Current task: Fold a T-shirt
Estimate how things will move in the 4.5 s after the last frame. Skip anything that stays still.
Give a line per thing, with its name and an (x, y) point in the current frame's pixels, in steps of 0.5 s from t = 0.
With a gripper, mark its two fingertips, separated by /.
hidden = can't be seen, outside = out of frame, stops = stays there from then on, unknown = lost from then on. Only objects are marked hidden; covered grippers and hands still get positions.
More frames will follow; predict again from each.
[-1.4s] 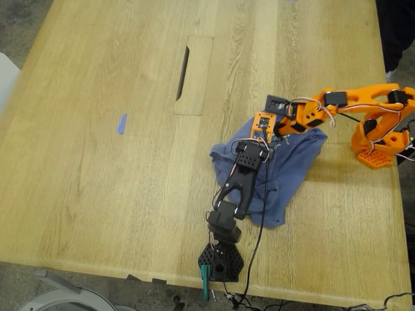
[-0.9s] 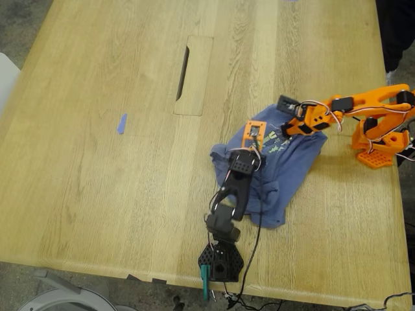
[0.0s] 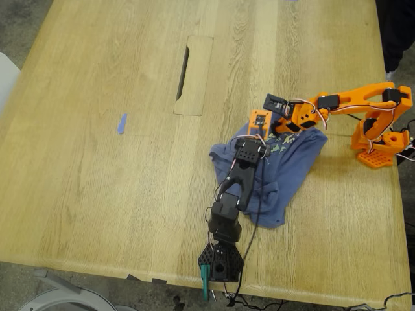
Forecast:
left gripper: (255, 135)/(259, 136) (215, 148)/(219, 147) (187, 171)/(191, 168) (178, 208)/(181, 203) (169, 244)/(171, 238) (166, 267)/(167, 260) (170, 268)/(169, 261) stops
right gripper: (274, 135)/(272, 130) (304, 108)/(303, 103) (331, 94)/(332, 90) (355, 99)/(357, 97) (379, 104)/(382, 105) (394, 108)/(398, 110) (395, 108)/(398, 110) (396, 105)/(399, 107) (396, 102)/(400, 104) (394, 107)/(398, 109)

